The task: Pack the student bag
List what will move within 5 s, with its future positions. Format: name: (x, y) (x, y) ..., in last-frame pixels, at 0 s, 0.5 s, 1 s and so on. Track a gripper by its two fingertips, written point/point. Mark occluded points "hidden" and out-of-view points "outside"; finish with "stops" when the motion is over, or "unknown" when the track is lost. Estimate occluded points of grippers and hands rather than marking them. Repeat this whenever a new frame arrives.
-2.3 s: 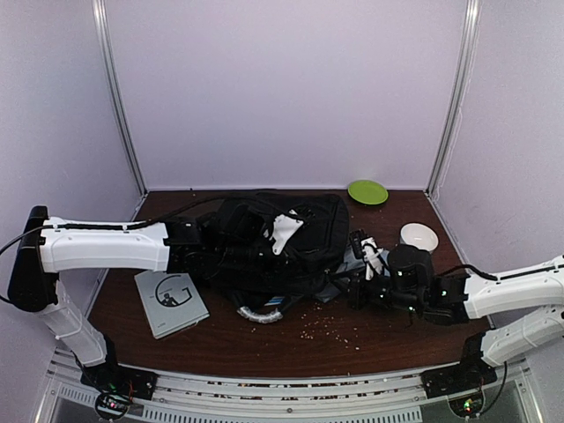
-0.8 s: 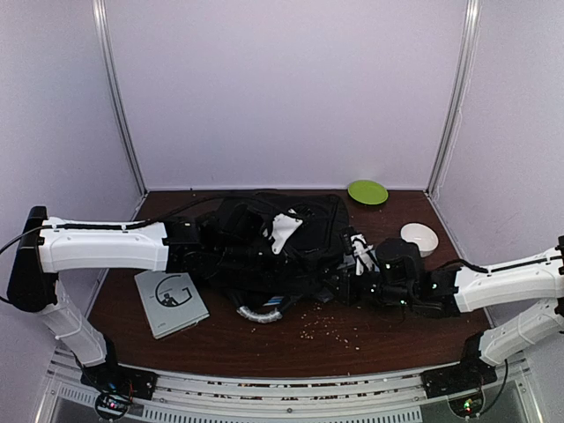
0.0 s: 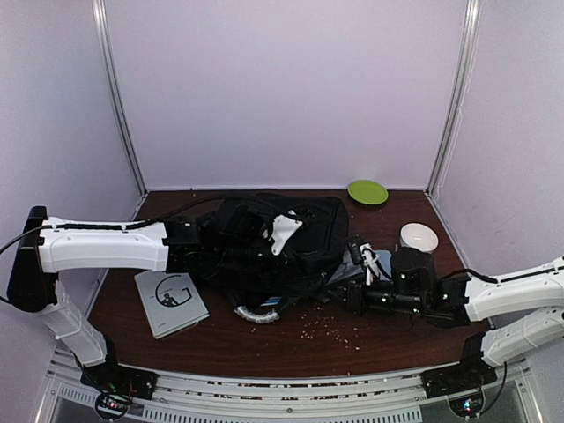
black backpack: (275, 251) (275, 251) (275, 251) (274, 250) (274, 250) (274, 250) (275, 251) (280, 253) (290, 253) (297, 253) (297, 253)
robot's left gripper: (300, 261)/(301, 261) (300, 261)/(301, 261) (300, 259)/(300, 259) (301, 260)/(301, 261) (301, 260)/(301, 260) (301, 260)/(301, 260) (300, 260)/(300, 260) (311, 264)/(311, 264) (328, 260)/(328, 261) (326, 242)/(344, 260) (232, 221)/(259, 226)
robot's right gripper: (323, 289)/(329, 286) (326, 286)/(334, 283) (319, 283)/(327, 280) (315, 281)/(321, 278) (316, 282)/(320, 280) (321, 283)/(321, 282) (324, 283)/(324, 283) (326, 290)/(327, 290) (325, 291)/(325, 291) (323, 296)/(323, 296) (327, 295)/(327, 295)

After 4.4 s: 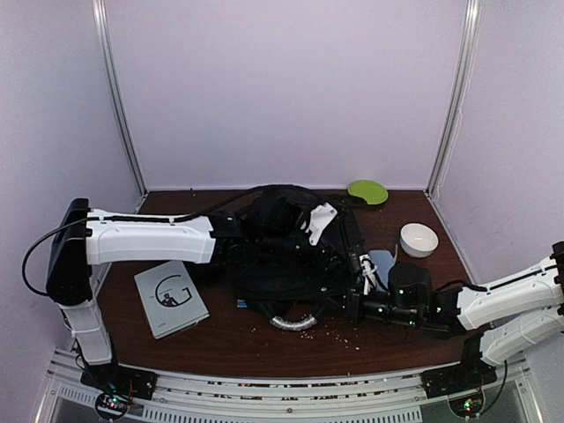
black backpack: (297, 253) (297, 253) (298, 253) (292, 251) (280, 247) (273, 248) (266, 250) (264, 250) (264, 249) (265, 248) (270, 247)
robot's left gripper: (335, 252)/(344, 262) (257, 220)/(285, 233) (219, 244)/(243, 235) (246, 245)/(254, 241) (230, 236)/(231, 235) (204, 222)/(205, 221) (210, 238)/(232, 229) (245, 229)/(270, 241) (274, 261)/(287, 276) (280, 272)/(280, 272) (287, 263)/(287, 263)
robot's right gripper: (322, 297)/(322, 297) (327, 295)/(327, 295) (328, 297)/(328, 297) (329, 297)/(329, 297) (326, 277)/(326, 277) (314, 241)/(314, 241) (316, 258)/(317, 258) (315, 258)/(316, 258) (316, 259)/(316, 259) (320, 259)/(320, 259) (313, 273)/(314, 273)

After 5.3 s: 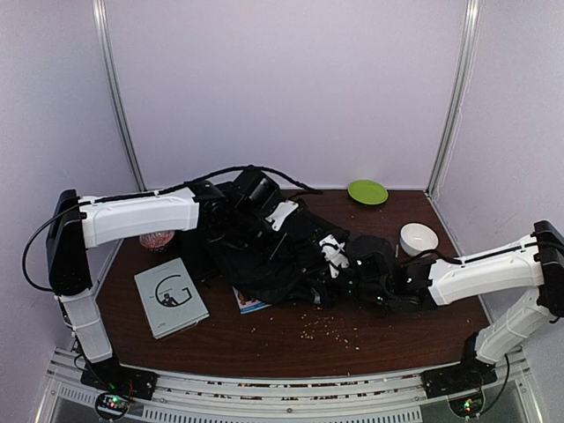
black backpack: (275, 247) (283, 246) (286, 247) (288, 248) (288, 249) (291, 248) (279, 255) (276, 261) (276, 261) (275, 260) (266, 255)
robot's left gripper: (294, 257)/(294, 257) (308, 242)/(309, 242) (316, 243)/(316, 243) (318, 243)/(318, 243) (317, 243)/(318, 243) (321, 231)/(321, 231) (282, 244)/(282, 244) (267, 248)/(283, 262) (285, 257)/(305, 289) (294, 273)/(296, 277) (267, 236)/(268, 237)
robot's right gripper: (303, 279)/(303, 279) (285, 292)/(286, 292) (274, 300)/(274, 299) (260, 300)/(260, 300) (258, 300)/(258, 300) (256, 324)/(271, 300) (321, 263)/(343, 255) (332, 266)/(354, 269) (344, 267)/(364, 272) (376, 265)/(398, 272) (380, 279)/(408, 285)

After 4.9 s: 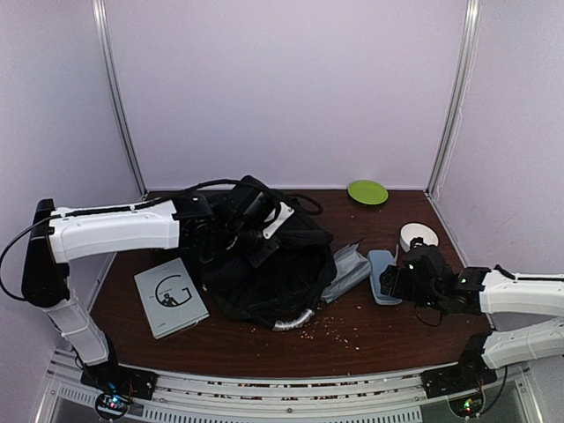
black backpack: (267, 256) (256, 249) (254, 252) (254, 253) (255, 250) (264, 257) (274, 256) (280, 256) (281, 257) (279, 252) (283, 247)
light blue pencil case: (385, 277) (385, 277) (384, 277) (381, 265) (323, 277) (290, 269) (286, 252) hidden hidden hidden hidden
robot's left gripper: (270, 240)/(270, 241) (260, 227)/(261, 227) (260, 233)/(261, 234) (260, 232)/(261, 233) (264, 223)/(264, 224) (268, 217)/(269, 218) (266, 201)/(267, 201) (279, 204)/(280, 204) (286, 205)/(287, 205) (278, 192)/(279, 192) (278, 181)/(279, 180)
robot's right gripper: (381, 277)/(408, 284) (375, 290)/(403, 294) (372, 293)/(398, 296) (382, 282)/(403, 282) (328, 309)/(347, 300) (290, 287)/(313, 284) (278, 259)/(300, 266) (277, 245)/(293, 261) (268, 227)/(271, 248) (262, 218)/(269, 245) (259, 219)/(272, 244)

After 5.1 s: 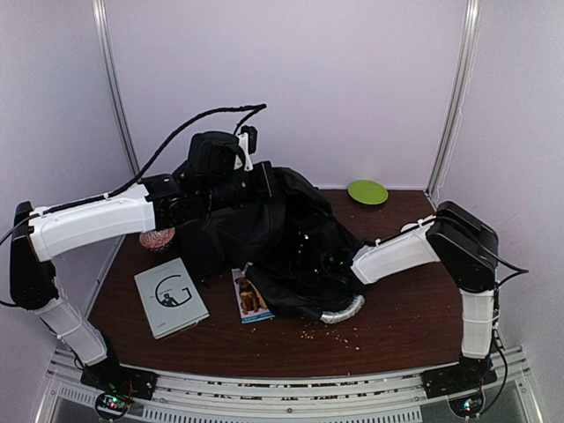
black backpack: (286, 246) (294, 252) (298, 249) (288, 241) (279, 234) (274, 222) (269, 226) (269, 233) stops
light blue pencil case: hidden hidden (285, 238) (279, 234) (270, 228) (262, 221) hidden hidden hidden hidden hidden
robot's left gripper: (279, 176)/(280, 176) (283, 178)/(283, 178) (277, 176)/(277, 176) (278, 173)/(279, 172) (277, 201)/(278, 201) (258, 161)/(259, 161) (264, 183)/(276, 184) (178, 205)/(212, 200) (145, 268)/(176, 256) (133, 312)/(154, 290) (143, 316)/(156, 296)
robot's right gripper: (262, 221)/(277, 246) (275, 226)/(290, 249) (266, 236)/(286, 247) (291, 234)/(316, 237) (328, 249)/(344, 254) (368, 239)/(386, 249) (371, 258)/(393, 265) (373, 257)/(394, 264) (330, 280)/(354, 280) (218, 291)/(243, 288) (187, 293)/(211, 291)

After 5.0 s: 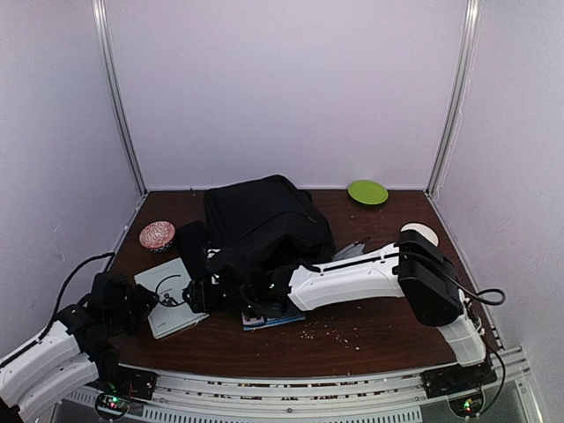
pale grey book with a large G: (171, 298) (172, 298) (172, 298) (172, 298) (173, 297) (175, 294) (180, 300) (182, 305) (182, 306) stops
robot's left gripper: (144, 315)/(156, 296) (145, 309)/(154, 294) (152, 305)/(159, 292) (137, 310)/(150, 290) (141, 314)/(154, 295) (149, 311)/(155, 302) (154, 289)/(154, 289) (148, 305)/(157, 290) (143, 316)/(161, 293) (151, 309)/(166, 291) (160, 309)/(172, 298)
robot's right gripper: (186, 294)/(210, 292) (194, 306)/(215, 305) (191, 305)/(206, 306) (201, 303)/(218, 304) (195, 302)/(211, 303) (202, 309)/(209, 309) (214, 322)/(215, 322) (243, 332)/(247, 331) (198, 310)/(215, 310) (199, 313)/(216, 313) (205, 318)/(217, 318)

